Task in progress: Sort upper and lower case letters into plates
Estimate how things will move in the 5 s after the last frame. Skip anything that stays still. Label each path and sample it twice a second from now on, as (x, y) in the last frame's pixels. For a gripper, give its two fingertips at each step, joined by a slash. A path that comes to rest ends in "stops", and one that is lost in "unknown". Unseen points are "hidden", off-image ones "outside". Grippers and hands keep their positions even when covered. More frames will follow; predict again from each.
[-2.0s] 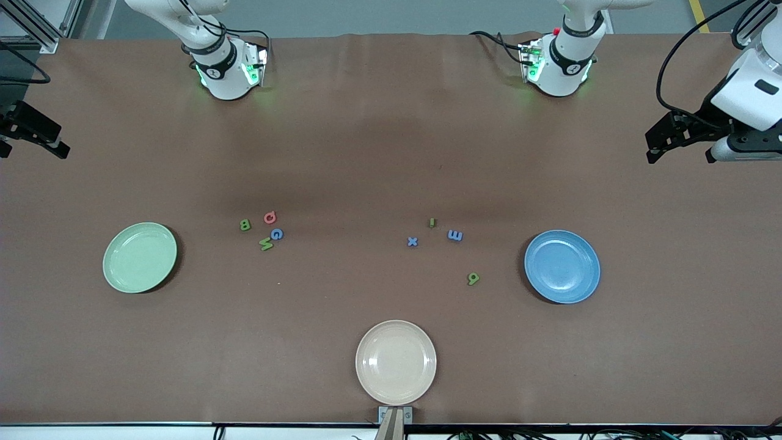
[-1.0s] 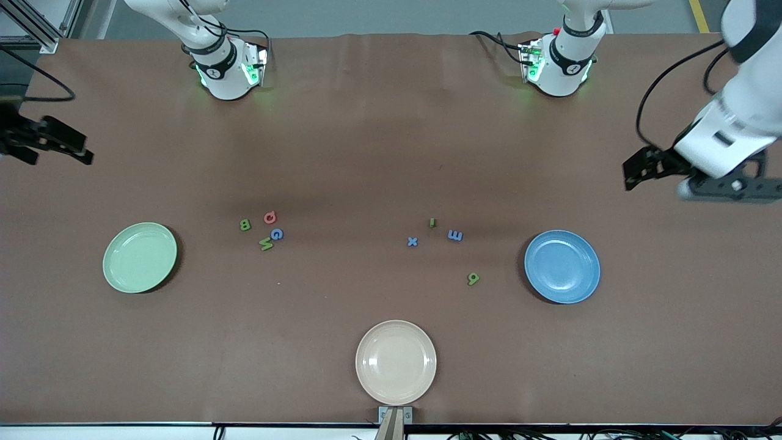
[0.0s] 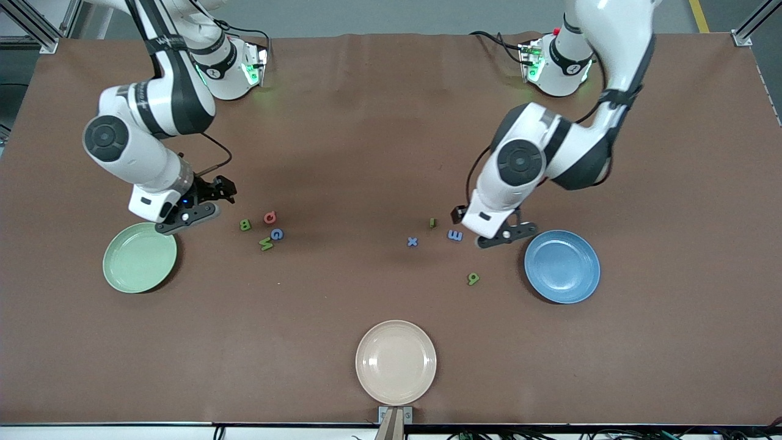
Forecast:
green letter u: (433, 222) hidden hidden hidden hidden hidden hidden hidden hidden (561, 270) (561, 270)
robot's left gripper: (463, 220)/(497, 211) (430, 226)/(458, 217) (420, 224)/(443, 216) (425, 224)/(440, 219) (433, 224)/(436, 223) (482, 242)/(486, 240) (549, 261)/(555, 259) (531, 259)/(558, 246) (486, 280)/(511, 258) (468, 290)/(487, 270) (467, 288)/(480, 273)
robot's right gripper: (197, 214)/(232, 201) (219, 230)/(250, 217) (229, 231)/(257, 220) (236, 229)/(255, 221) (237, 229)/(248, 224) (238, 228)/(246, 225) (165, 233)/(174, 228) (140, 245)/(149, 241) (135, 249)/(148, 244) (137, 247)/(165, 242) (210, 226)/(239, 240)

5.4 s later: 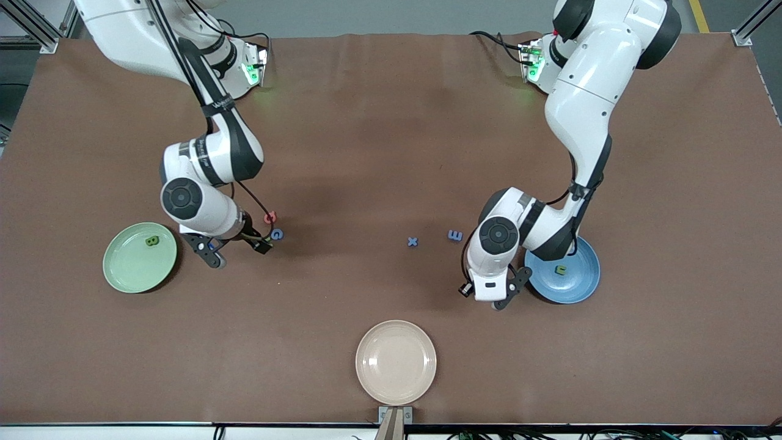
robot's left gripper: (471, 288)/(479, 279) (513, 292)/(522, 282) (547, 271)/(556, 262) (536, 267)/(556, 248) (490, 260)/(511, 235) (452, 257)/(466, 230) (447, 249)/(457, 225) (449, 244)/(453, 233) (462, 265)/(465, 257) (519, 289)/(525, 281) (561, 280)/(569, 274)
robot's right gripper: (243, 223)/(264, 244) (265, 225)/(282, 246) (261, 228)/(277, 250) (259, 232)/(274, 254) (263, 235)/(275, 255) (265, 237)/(275, 254) (267, 241)/(274, 252) (265, 239)/(271, 248) (208, 243)/(217, 250) (151, 249)/(162, 252) (146, 258)/(157, 260)

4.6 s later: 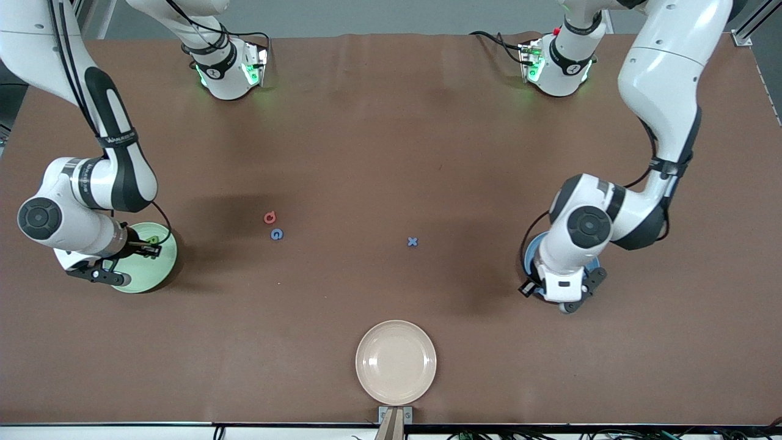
robot's left gripper: (526, 288)/(533, 281) (564, 278)/(572, 273) (564, 273)/(578, 263) (510, 271)/(534, 249) (438, 258)/(457, 235) (402, 259)/(418, 238) (403, 254)/(418, 234) (406, 249)/(413, 240) (434, 270)/(441, 261) (510, 281)/(519, 272) (548, 273)/(556, 265)
robot's right gripper: (147, 251)/(159, 253) (147, 258)/(158, 260) (150, 256)/(180, 258) (216, 238)/(251, 232) (258, 235)/(290, 223) (260, 239)/(290, 225) (263, 241)/(288, 229) (268, 240)/(285, 232) (272, 239)/(283, 234) (252, 236)/(263, 231) (148, 244)/(161, 237)

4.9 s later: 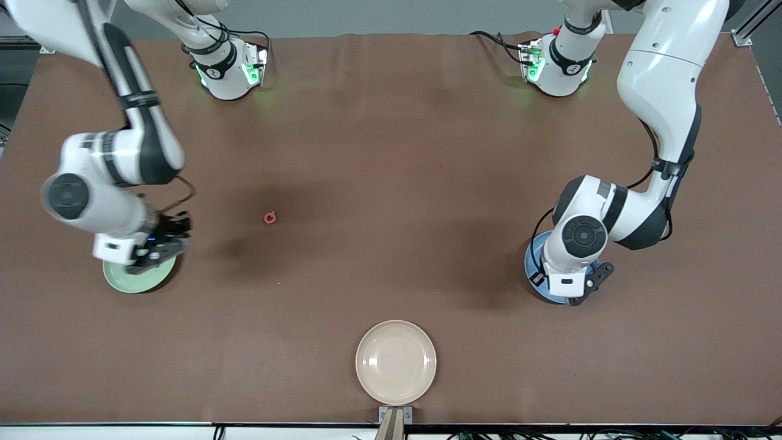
robot's left gripper: (543, 274)/(551, 266) (554, 280)/(570, 262) (552, 282)/(578, 256) (573, 263)/(609, 240) (639, 236)/(685, 219) (672, 200)/(724, 187) (680, 163)/(734, 157) (668, 159)/(722, 154) (669, 161)/(723, 156) (669, 163)/(723, 158) (665, 169)/(718, 164)
robot's right gripper: (176, 241)/(188, 235) (125, 250)/(137, 244) (130, 256)/(142, 251) (123, 263)/(142, 254) (131, 247)/(162, 242) (200, 222)/(233, 229) (239, 215)/(269, 223) (250, 214)/(279, 221) (253, 214)/(279, 220) (257, 216)/(281, 222) (260, 217)/(280, 222)

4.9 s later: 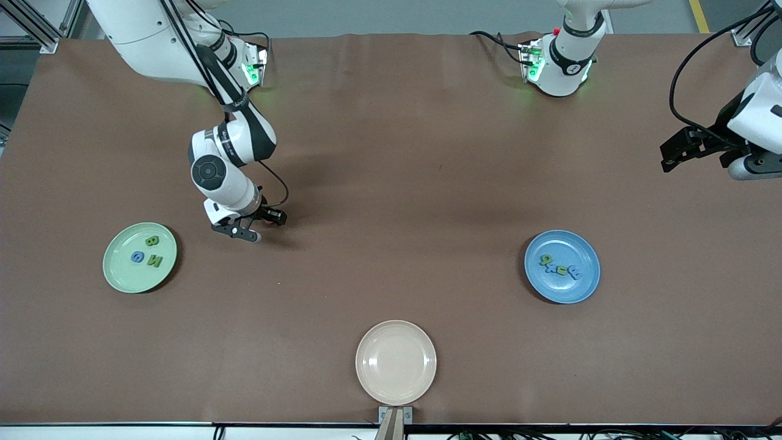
red letter Q: (270, 218) (270, 218) hidden hidden hidden hidden (165, 251) stops
robot's right gripper: (260, 217)/(280, 222) (265, 219)/(277, 222) (265, 217)/(276, 220) (204, 216)/(217, 218) (155, 241)/(168, 241) (155, 250)/(166, 250) (153, 248)/(166, 248) (128, 233)/(160, 234) (99, 185)/(139, 187) (68, 149)/(114, 148) (90, 146)/(133, 143)

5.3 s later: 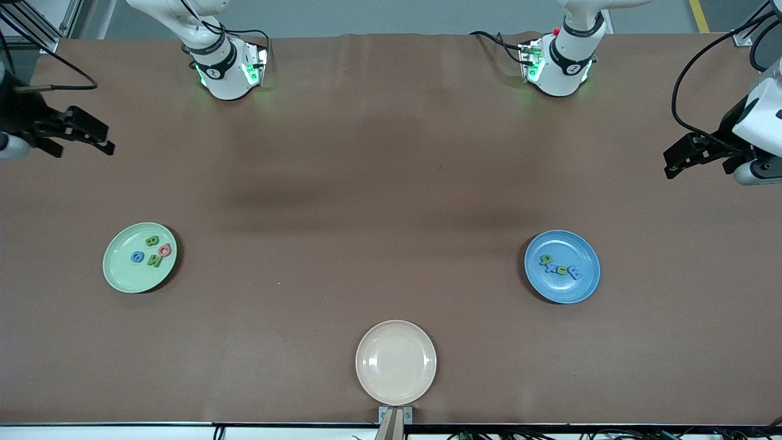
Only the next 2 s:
robot's left gripper: (669, 175)/(723, 170) (669, 175)/(723, 170) (669, 175)/(723, 170) (658, 171)/(708, 168) (654, 170)/(704, 167)
robot's right gripper: (65, 154)/(112, 151) (37, 173)/(88, 172) stops

